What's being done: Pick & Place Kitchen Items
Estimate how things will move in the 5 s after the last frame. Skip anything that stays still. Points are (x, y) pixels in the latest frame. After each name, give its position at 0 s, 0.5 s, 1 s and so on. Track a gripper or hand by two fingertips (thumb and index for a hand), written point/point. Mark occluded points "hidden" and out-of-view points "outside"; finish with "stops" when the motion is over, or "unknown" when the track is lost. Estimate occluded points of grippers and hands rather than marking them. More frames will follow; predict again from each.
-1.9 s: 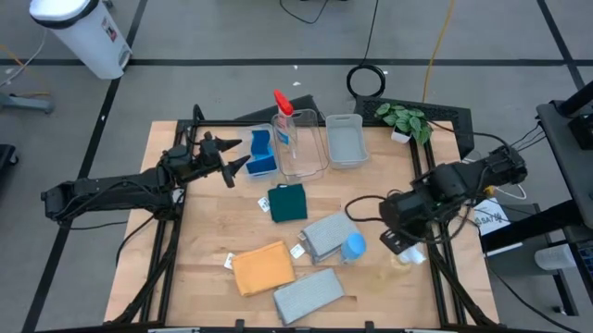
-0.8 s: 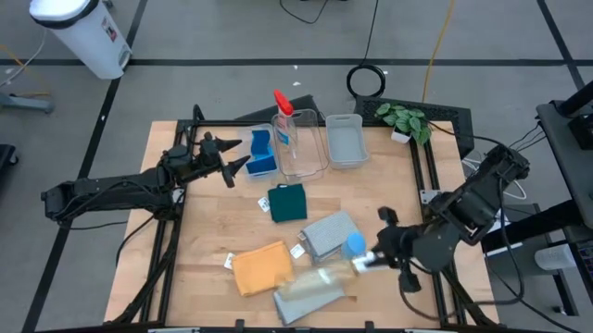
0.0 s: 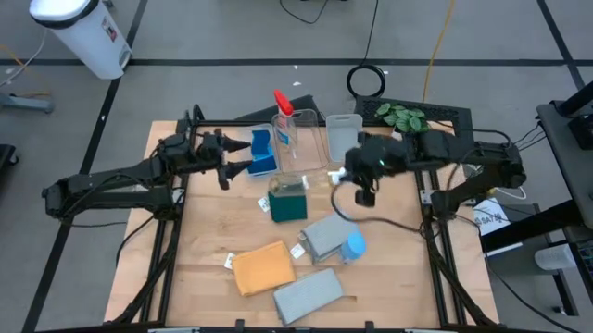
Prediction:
clear spray bottle with white nozzle: (304, 183) (302, 185) (301, 188) (300, 188) (305, 179) (293, 159) (292, 162) (293, 164) (293, 159) (294, 151) (296, 142)
robot's left gripper: (252, 146)/(255, 162) (289, 172)/(289, 194) (305, 176)/(305, 202) (305, 178)/(307, 198) (310, 171)/(312, 191) (297, 150)/(298, 169) (295, 153)/(294, 173) (295, 154)/(294, 174) (294, 149)/(295, 168) (277, 136)/(281, 156) (279, 135)/(284, 154)
robot's right gripper: (342, 173)/(342, 171) (337, 172)/(337, 169) (333, 185)/(333, 182) (326, 185)/(325, 182) (333, 162)/(336, 146) (365, 145)/(375, 124) (319, 156)/(325, 134) (294, 150)/(294, 129) (287, 143)/(287, 135) (297, 126)/(298, 119) (299, 121)/(300, 113)

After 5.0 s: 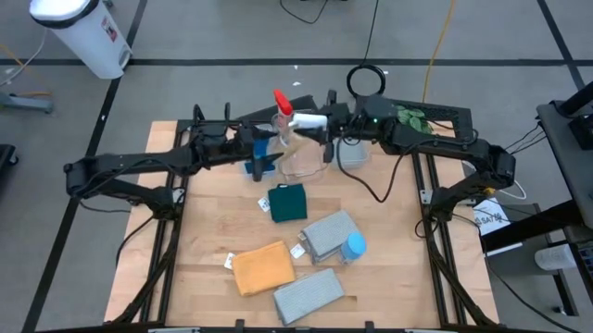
clear spray bottle with white nozzle: (296, 142) (301, 137) (305, 120) (303, 125) stops
robot's right gripper: (299, 121)/(300, 113) (300, 114)/(302, 107) (305, 96)/(308, 91) (296, 101)/(300, 96) (295, 104)/(299, 99) (294, 107)/(304, 95) (315, 122)/(323, 108) (357, 174)/(359, 160) (384, 203)/(384, 191) (392, 228)/(389, 218) (390, 239)/(385, 229)

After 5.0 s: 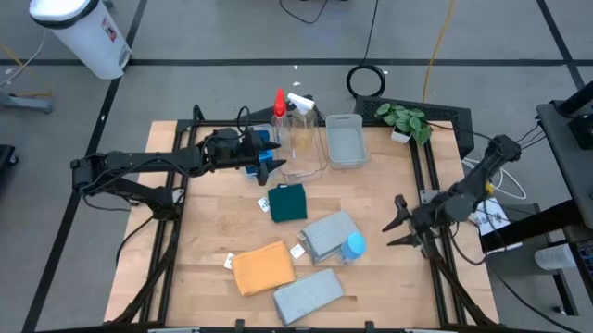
blue aerosol can: (351, 248) (351, 248) (351, 248) (351, 247) (352, 240) (359, 243) (354, 221) (327, 173) (303, 133) (299, 134) (296, 135)
robot's right gripper: (390, 239)/(385, 229) (385, 240)/(379, 223) (365, 246)/(361, 220) (346, 254)/(345, 230) (349, 235)/(350, 221) (358, 241)/(357, 229) (360, 216)/(361, 204) (340, 157)/(343, 146) (301, 120)/(306, 111) (290, 125)/(295, 117) (289, 127)/(293, 119)

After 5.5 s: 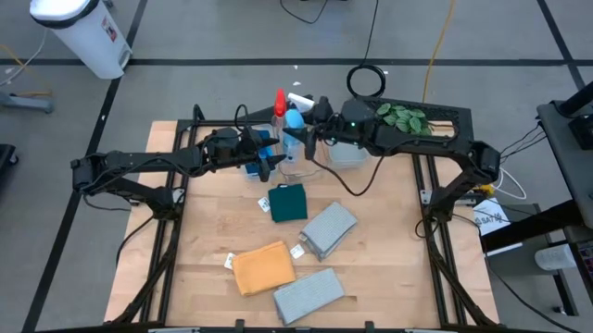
robot's right gripper: (288, 121)/(292, 112) (283, 129)/(287, 120) (279, 131)/(283, 123) (285, 136)/(291, 126) (285, 137)/(295, 121) (302, 144)/(310, 127) (331, 198)/(333, 183) (348, 212)/(349, 199) (348, 211)/(351, 202) (343, 219)/(347, 212) (338, 221)/(342, 217)

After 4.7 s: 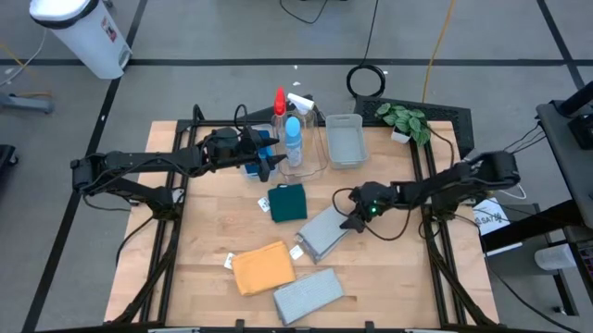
folded gray cloth with tag: (325, 232) (326, 232) (326, 232) (336, 199) (346, 167) (349, 144) (347, 132) (346, 134) (345, 136) (345, 138) (346, 142)
hand on the right: outside outside outside outside outside outside (409, 328)/(405, 316) (404, 324)/(397, 306) outside outside outside
robot's right gripper: (338, 225)/(341, 219) (339, 220)/(341, 218) (339, 216)/(339, 216) (357, 185)/(357, 184) (355, 152)/(355, 152) (350, 115)/(350, 115) (354, 99)/(354, 99) (349, 104)/(349, 104) (350, 107)/(350, 107) (353, 110)/(353, 110) (354, 131)/(354, 131)

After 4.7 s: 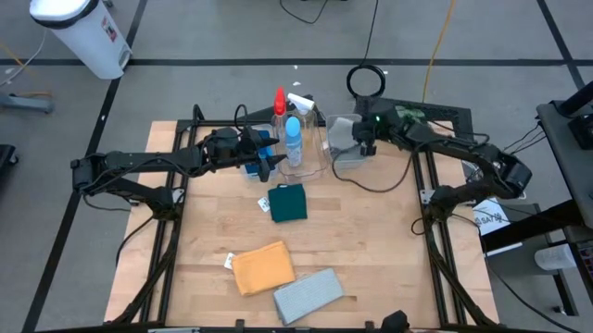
robot's right gripper: (354, 121)/(354, 121) (356, 129)/(356, 129) (360, 137)/(360, 137) (353, 133)/(353, 133) (345, 122)/(345, 122) (346, 124)/(346, 124) (350, 123)/(351, 117) (345, 117)/(351, 105) (327, 133)/(331, 121) (312, 163)/(315, 150) (308, 207)/(309, 193)

